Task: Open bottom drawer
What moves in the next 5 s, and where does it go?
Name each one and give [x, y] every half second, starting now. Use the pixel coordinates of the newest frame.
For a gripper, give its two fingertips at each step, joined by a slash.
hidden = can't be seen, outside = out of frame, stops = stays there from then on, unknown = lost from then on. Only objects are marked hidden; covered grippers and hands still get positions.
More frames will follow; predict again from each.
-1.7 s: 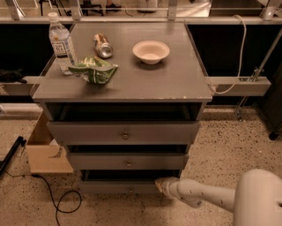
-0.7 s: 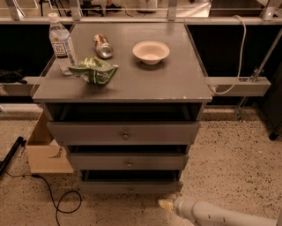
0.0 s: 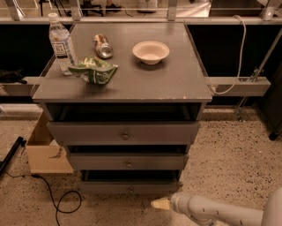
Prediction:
robot gripper with yellow fingers: [151, 203]/[175, 194] [148, 215]/[173, 194] [147, 218]/[174, 193] [147, 217]/[173, 191] [144, 214]/[170, 185] [143, 212]/[167, 182] [142, 217]/[163, 183] [142, 220]/[160, 185] [144, 218]/[163, 183] [145, 213]/[168, 183] [146, 210]/[173, 185]

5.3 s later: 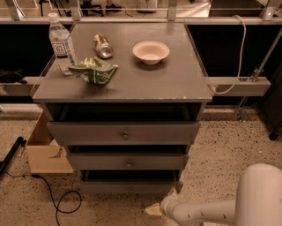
robot gripper with yellow fingers: [145, 210]/[173, 187] [144, 210]/[173, 189] [144, 211]/[172, 191] [143, 212]/[170, 192] [143, 212]/[170, 192] [138, 209]/[165, 186] [135, 209]/[161, 183] [134, 207]/[161, 181] [133, 204]/[158, 178] [133, 205]/[158, 178] [132, 202]/[155, 174]

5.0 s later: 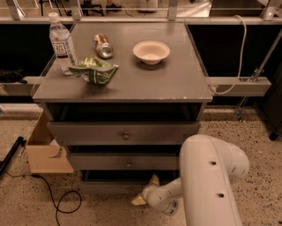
robot gripper with yellow fingers: [132, 202]/[155, 174] [134, 199]/[156, 172] [135, 196]/[158, 171] [137, 196]/[159, 171] [138, 196]/[160, 171] [140, 192]/[158, 173] [142, 189]/[155, 175] [142, 189]/[154, 175] [143, 190]/[154, 177] [144, 193]/[153, 180] [144, 196]/[154, 182]

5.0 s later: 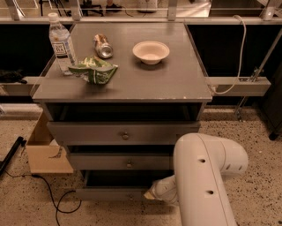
grey drawer with round knob: [130, 185] [130, 186] [130, 188] [130, 189] stops
robot gripper with yellow fingers: [144, 196]/[154, 182] [144, 198]/[154, 185] [145, 202]/[154, 188] [145, 203]/[154, 190] [145, 204]/[154, 191] [145, 205]/[154, 192] [145, 206]/[154, 192] [146, 206]/[158, 191] [144, 211]/[163, 189] [143, 213]/[165, 188] [149, 207]/[163, 192]

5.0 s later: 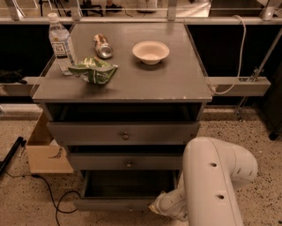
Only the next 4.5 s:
robot gripper with yellow fingers: [149, 207]/[163, 192] [149, 210]/[162, 195] [150, 212]/[163, 196] [150, 213]/[163, 197] [149, 214]/[163, 198] [149, 214]/[163, 198] [149, 215]/[163, 198] [145, 222]/[167, 197] [146, 224]/[171, 197] [158, 224]/[186, 200]

